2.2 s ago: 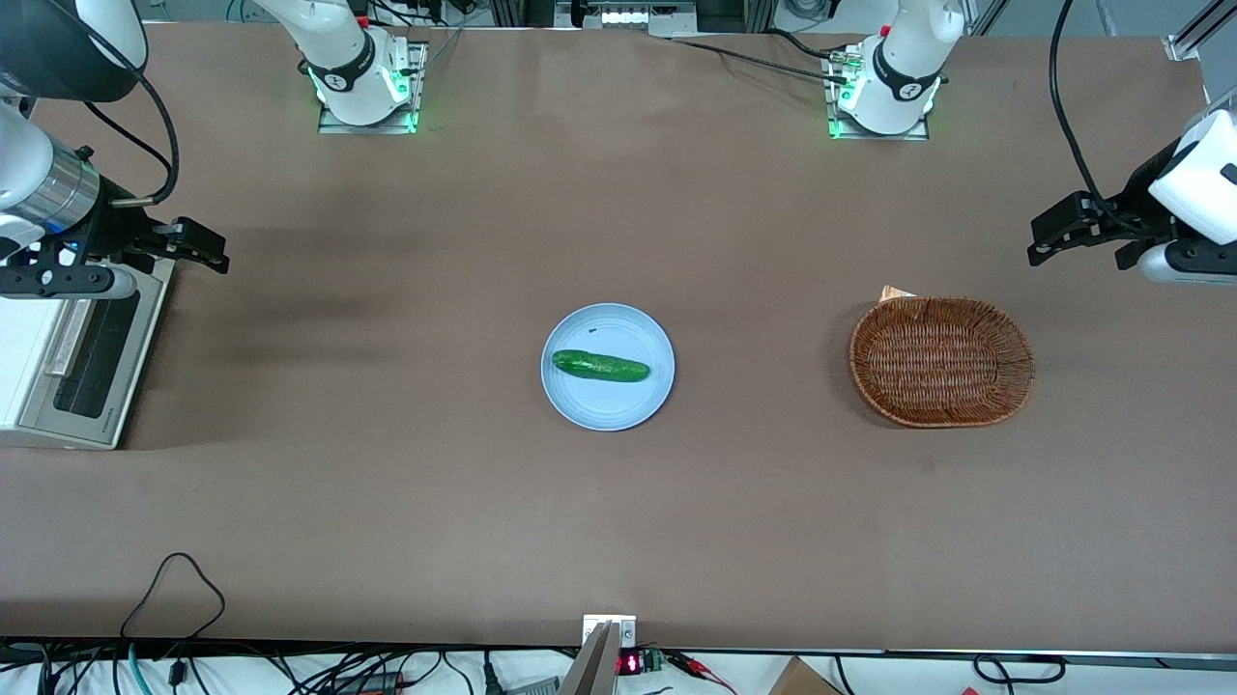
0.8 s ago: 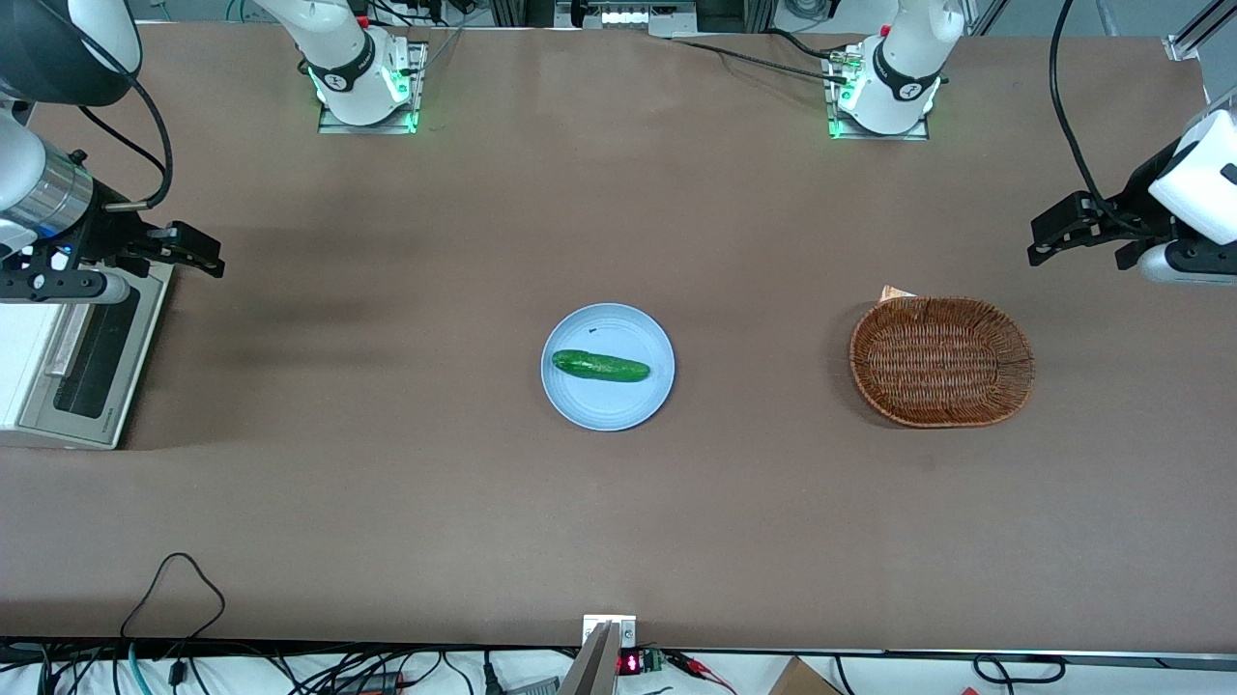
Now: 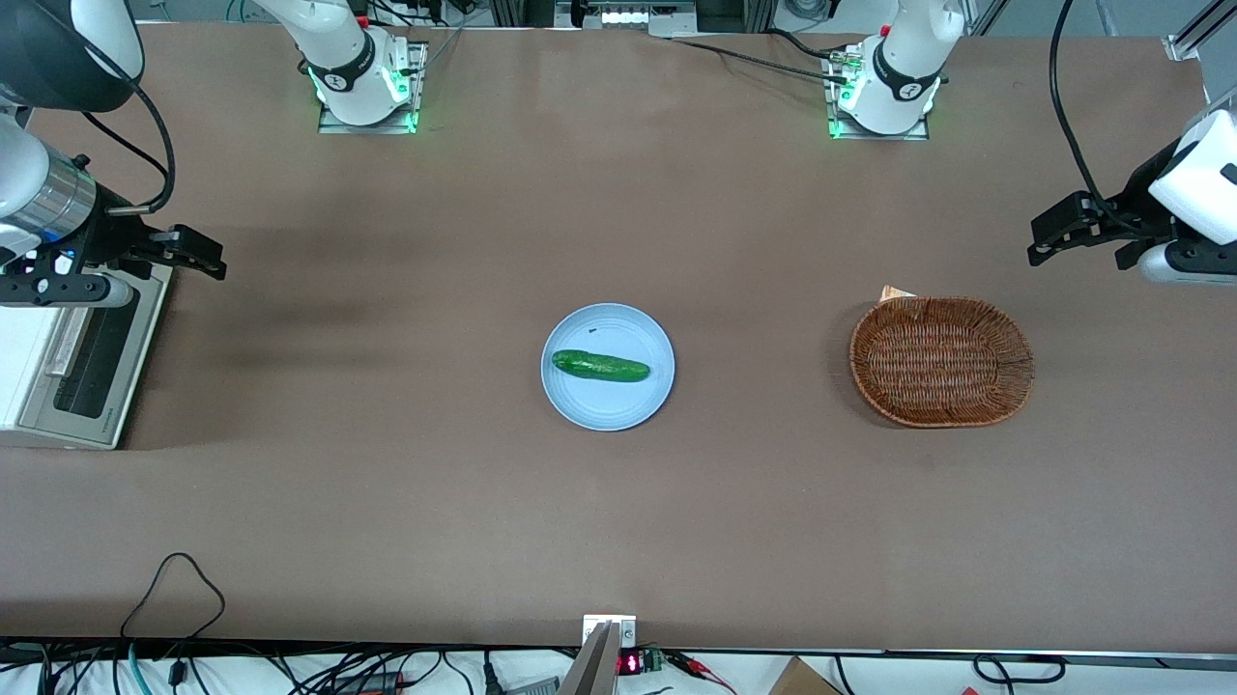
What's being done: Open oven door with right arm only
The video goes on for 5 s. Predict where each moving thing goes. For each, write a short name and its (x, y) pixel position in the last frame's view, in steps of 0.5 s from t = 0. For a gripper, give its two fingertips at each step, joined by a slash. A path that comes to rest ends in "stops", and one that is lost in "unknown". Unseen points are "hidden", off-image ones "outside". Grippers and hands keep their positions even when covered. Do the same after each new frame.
glass oven door: (95, 357) (95, 357) (95, 357) (95, 357) (95, 357) (95, 357) (95, 357) (95, 357) (95, 357) (114, 357) (136, 358)
left gripper: (224, 276)/(222, 255) (210, 278)/(208, 254) (202, 270)/(200, 242) (197, 244)/(195, 227) (62, 283)/(58, 267) (61, 303)/(61, 288) (60, 324)/(64, 308) (45, 323)/(49, 307) (48, 324)/(52, 309) (82, 329)/(86, 316) (130, 339)/(134, 326)

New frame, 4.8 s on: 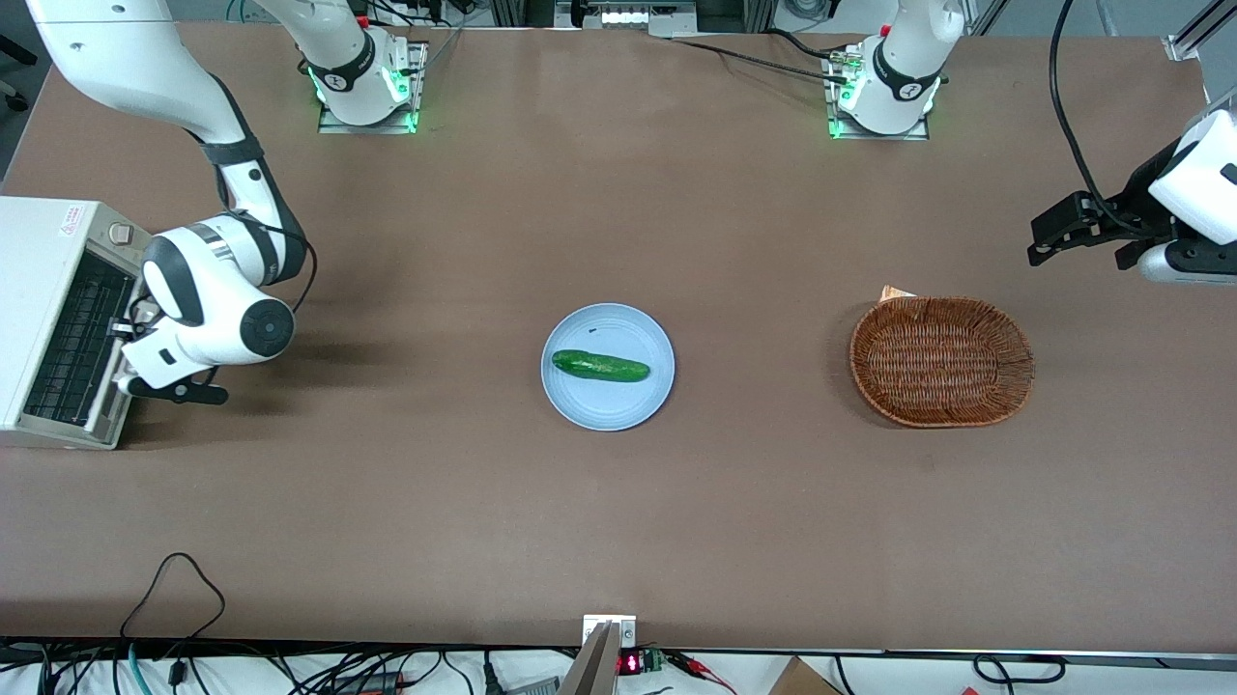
glass oven door: (128, 357) (147, 359) (162, 361) (174, 364) (183, 367) stops
left gripper: (110, 334)/(114, 320) (158, 346)/(162, 333) (185, 355)/(189, 342) (201, 360)/(205, 347) (216, 363)/(220, 349) (227, 363)/(231, 349) (217, 350)/(221, 335) (295, 334)/(296, 317) (279, 329)/(281, 316) (268, 297)/(270, 285) (236, 286)/(236, 273)

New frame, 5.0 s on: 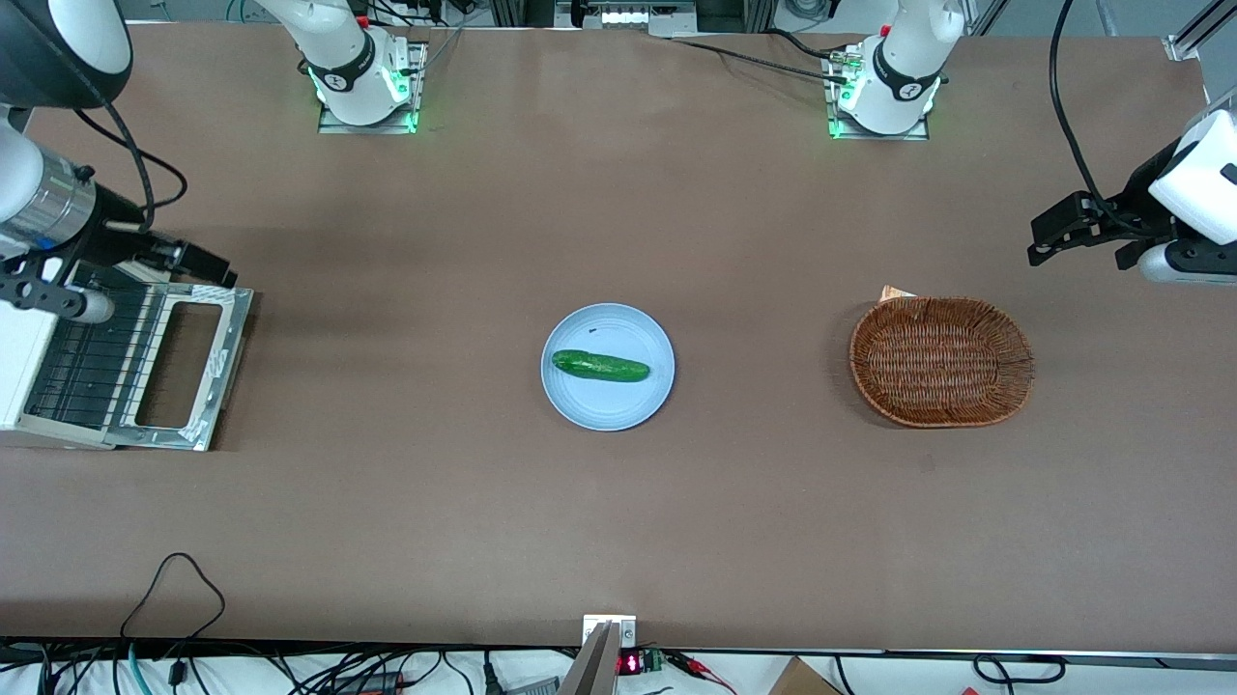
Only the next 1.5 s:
left gripper: (234, 286)/(234, 272) (225, 287)/(223, 267) (230, 274)/(226, 254) (230, 269)/(226, 248)

